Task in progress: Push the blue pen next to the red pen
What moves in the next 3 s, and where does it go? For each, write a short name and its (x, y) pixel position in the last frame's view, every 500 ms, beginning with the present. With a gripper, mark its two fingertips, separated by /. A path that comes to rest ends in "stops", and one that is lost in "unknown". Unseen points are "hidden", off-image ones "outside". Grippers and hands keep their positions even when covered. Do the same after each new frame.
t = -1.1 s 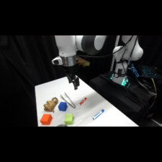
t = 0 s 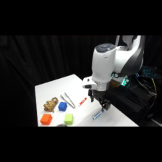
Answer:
blue marker pen: (98, 114) (98, 114) (98, 114) (98, 114) (95, 111) (90, 107) (85, 102)
black robot gripper: (92, 102)/(102, 111) (98, 109)/(109, 118) (102, 115)/(113, 125) (101, 116)/(112, 125) (97, 111)/(106, 118) (91, 101)/(99, 108) (85, 92)/(91, 97)

